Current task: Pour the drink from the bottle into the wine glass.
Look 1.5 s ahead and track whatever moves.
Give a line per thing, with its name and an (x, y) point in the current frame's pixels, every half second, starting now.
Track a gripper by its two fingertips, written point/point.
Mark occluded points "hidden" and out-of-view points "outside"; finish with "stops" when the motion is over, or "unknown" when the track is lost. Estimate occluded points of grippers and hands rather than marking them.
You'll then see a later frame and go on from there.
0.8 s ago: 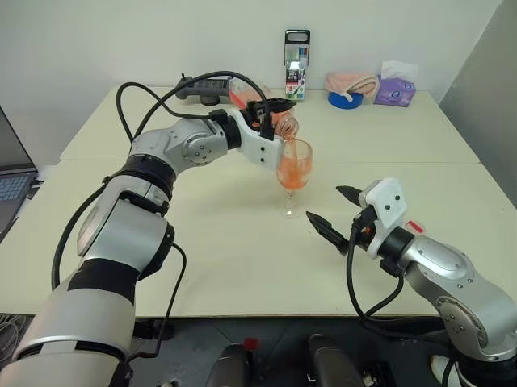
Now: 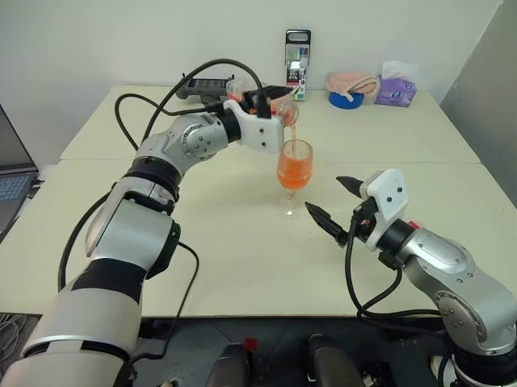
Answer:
clear bottle of orange drink: (257, 99) (227, 125) (186, 158) (183, 165)
left gripper: (294, 89)/(284, 117) (237, 99)/(255, 116) (167, 130)/(200, 128) (158, 142)/(198, 139)
right gripper: (336, 177)/(305, 202) (316, 154)/(287, 188) (278, 148)/(256, 191) (275, 152)/(254, 194)

